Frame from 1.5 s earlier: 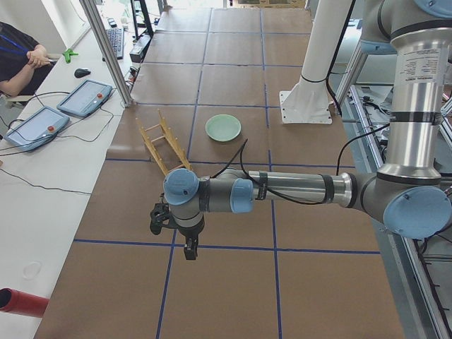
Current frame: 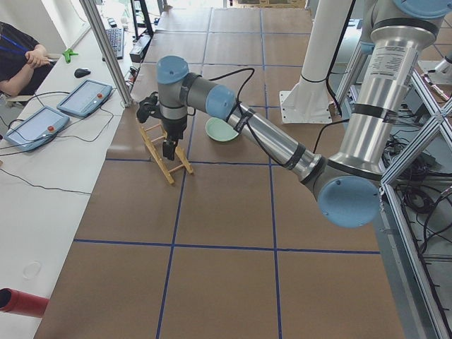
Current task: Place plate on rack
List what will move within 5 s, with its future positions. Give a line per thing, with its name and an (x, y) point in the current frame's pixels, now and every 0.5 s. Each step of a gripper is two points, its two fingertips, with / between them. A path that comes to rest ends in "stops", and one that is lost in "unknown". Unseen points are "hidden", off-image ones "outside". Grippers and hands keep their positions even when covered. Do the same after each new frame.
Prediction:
light green plate: (223, 128) (223, 128) (223, 128) (223, 128) (223, 128) (223, 128) (223, 128) (223, 128) (219, 117) (215, 105) (209, 90)
robot's left gripper: (172, 157)/(181, 138) (193, 116)/(196, 100) (205, 105)/(206, 91) (218, 109)/(217, 98) (220, 119)/(220, 108) (223, 121)/(222, 111) (224, 121)/(224, 114) (224, 121)/(224, 115) (224, 118)/(224, 117) (224, 105)/(224, 104) (207, 74)/(207, 74)

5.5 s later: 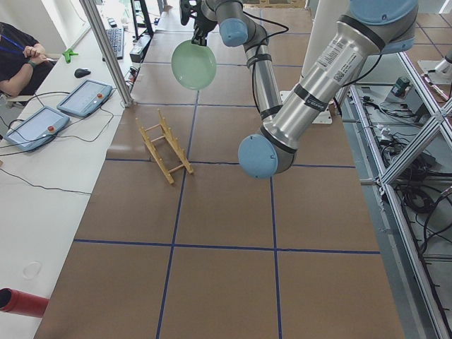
light green plate: (194, 65) (180, 74) (167, 82) (155, 91) (150, 96) (146, 102) (144, 107) (147, 111) (149, 113) (150, 115) (150, 117)
robot's left gripper: (194, 45)/(194, 44) (189, 47)/(189, 46) (175, 60)/(175, 59) (157, 72)/(157, 71) (147, 77)/(147, 76) (145, 83)/(145, 83) (146, 89)/(146, 88) (148, 93)/(148, 92) (151, 96)/(151, 96) (151, 101)/(151, 100) (152, 109)/(151, 97)

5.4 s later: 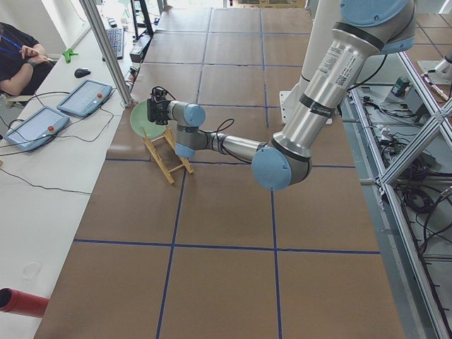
robot's left gripper: (152, 115)/(152, 96) (151, 127)/(154, 107) (154, 140)/(160, 121) (159, 159)/(170, 143) (160, 193)/(175, 178) (173, 228)/(183, 206) (191, 248)/(195, 222) stops

